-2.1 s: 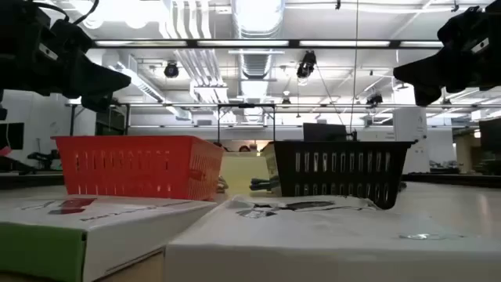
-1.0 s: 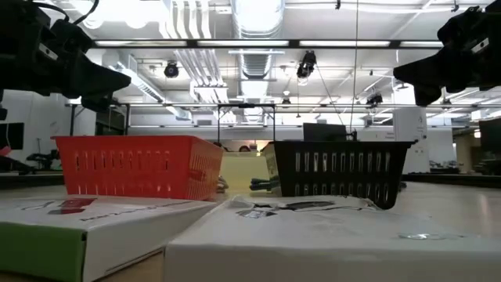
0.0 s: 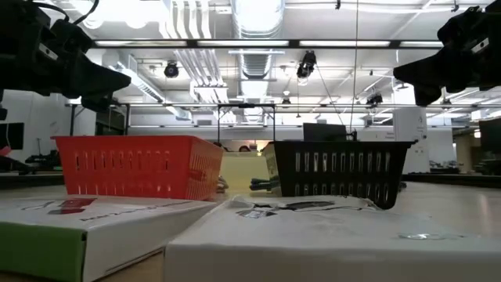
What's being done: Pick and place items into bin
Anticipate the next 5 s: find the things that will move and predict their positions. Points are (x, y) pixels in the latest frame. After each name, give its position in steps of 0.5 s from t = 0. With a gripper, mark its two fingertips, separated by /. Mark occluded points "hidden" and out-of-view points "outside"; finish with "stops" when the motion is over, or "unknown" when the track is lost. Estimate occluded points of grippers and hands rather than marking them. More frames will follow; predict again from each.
robot's left gripper: (128, 85)/(128, 85) (128, 85)/(128, 85) (128, 85)/(128, 85) (128, 85)/(128, 85) (128, 85)/(128, 85) (128, 84)/(128, 84) (126, 17)/(126, 17) (139, 26)/(133, 7) (148, 37)/(146, 17) stops
robot's right gripper: (392, 74)/(392, 74) (392, 73)/(392, 73) (392, 74)/(392, 74) (392, 74)/(392, 74) (392, 74)/(392, 74) (392, 71)/(392, 71) (393, 25)/(393, 25) (380, 34)/(379, 48) (382, 53)/(393, 66) (371, 83)/(385, 95) (376, 131)/(393, 136)

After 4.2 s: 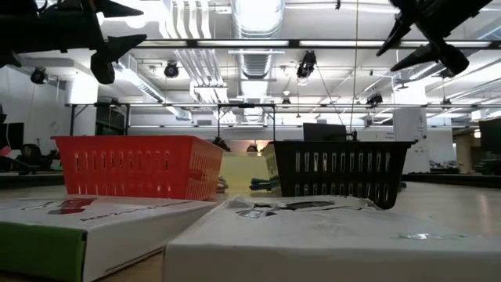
black cable bundle: (390, 186) (390, 186) (390, 186) (390, 186) hidden hidden (404, 186) (352, 133) (312, 102) (297, 131) hidden
robot's right gripper: (375, 60)/(387, 72) (371, 101)/(386, 110) (381, 151)/(399, 155) (397, 187)/(416, 187) (391, 183)/(406, 184) (381, 186)/(396, 187) (391, 190)/(396, 190) (366, 157)/(367, 157) (303, 95)/(303, 96) (295, 137)/(296, 138) (289, 126)/(294, 131)

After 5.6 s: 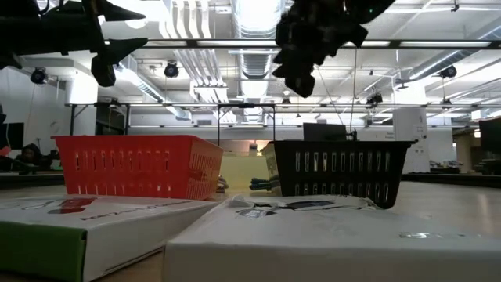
blue cable bundle: (291, 185) (291, 185) (291, 185) (291, 185) (294, 184) (286, 145) (275, 120) hidden hidden hidden hidden
robot's left gripper: (150, 41)/(149, 21) (150, 41)/(149, 21) (150, 44)/(149, 25) (150, 45)/(149, 26) (150, 46)/(149, 26) (150, 46)/(149, 26) (150, 46)/(149, 26) (150, 46)/(149, 26) (150, 45)/(149, 26) (150, 47)/(149, 28) (160, 91)/(165, 72)
robot's right gripper: (275, 64)/(274, 74) (335, 127)/(331, 132) (346, 158)/(337, 164) (353, 176)/(342, 179) (348, 192)/(343, 193) (342, 161)/(341, 162) (286, 122)/(287, 123) (293, 142)/(294, 143) (290, 140)/(296, 146) (285, 98)/(285, 110) (303, 75)/(300, 87)

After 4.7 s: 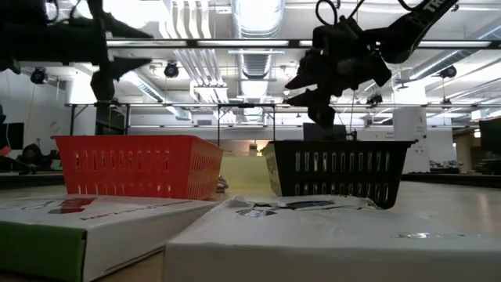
red cable bundle: hidden hidden hidden hidden hidden hidden hidden (214, 107) (220, 96) (230, 111) (240, 148)
robot's left gripper: (154, 64)/(156, 45) (168, 94)/(174, 75) (179, 119)/(192, 104) (151, 159)/(169, 149) (120, 180)/(142, 174) (128, 194)/(148, 189) (145, 181)/(147, 180) (215, 104)/(215, 104) (218, 94)/(219, 93) (233, 113)/(233, 113) (233, 115)/(241, 106)
robot's right gripper: (285, 88)/(286, 100) (339, 83)/(334, 94) (371, 100)/(365, 107) (371, 100)/(365, 107) (370, 100)/(364, 107) (369, 101)/(364, 106) (368, 101)/(364, 105) (367, 101)/(363, 105) (364, 100)/(361, 103) (358, 97)/(355, 100) (358, 97)/(355, 100)

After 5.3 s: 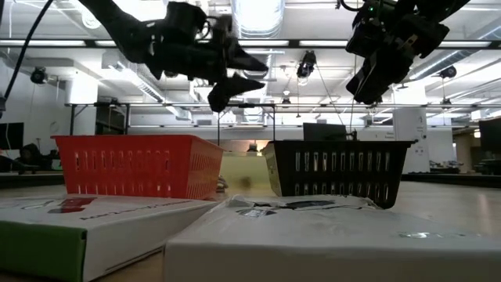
light grey cable bundle: (202, 185) (202, 185) (202, 185) (202, 185) (205, 184) (222, 173) (245, 135) (258, 113) hidden hidden hidden
robot's left gripper: (262, 83)/(264, 69) (235, 128)/(233, 119) (211, 151)/(205, 150) (198, 167)/(192, 169) (191, 188)/(183, 191) (205, 169)/(204, 169) (254, 112)/(254, 112) (244, 118)/(248, 116) (240, 96)/(250, 88) (229, 50)/(237, 39) (225, 55)/(233, 45)
robot's right gripper: (358, 97)/(355, 100) (359, 97)/(356, 100) (358, 97)/(355, 100) (356, 96)/(353, 99) (352, 98)/(350, 101) (351, 98)/(349, 101) (351, 97)/(349, 101) (351, 97)/(349, 101) (341, 70)/(338, 75) (405, 19)/(377, 46) (467, 36)/(482, 76)

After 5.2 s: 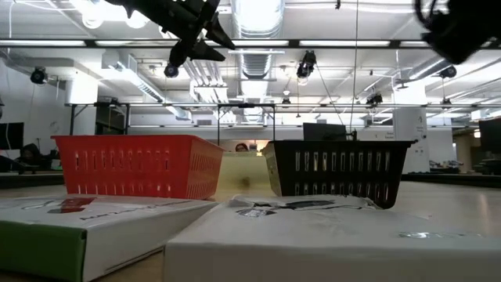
small blue and white box: hidden hidden hidden hidden hidden (427, 108) (343, 114) hidden hidden hidden hidden
robot's right gripper: outside outside outside outside outside (405, 100)/(420, 110) (338, 111)/(343, 122) (342, 96)/(349, 124) outside outside outside

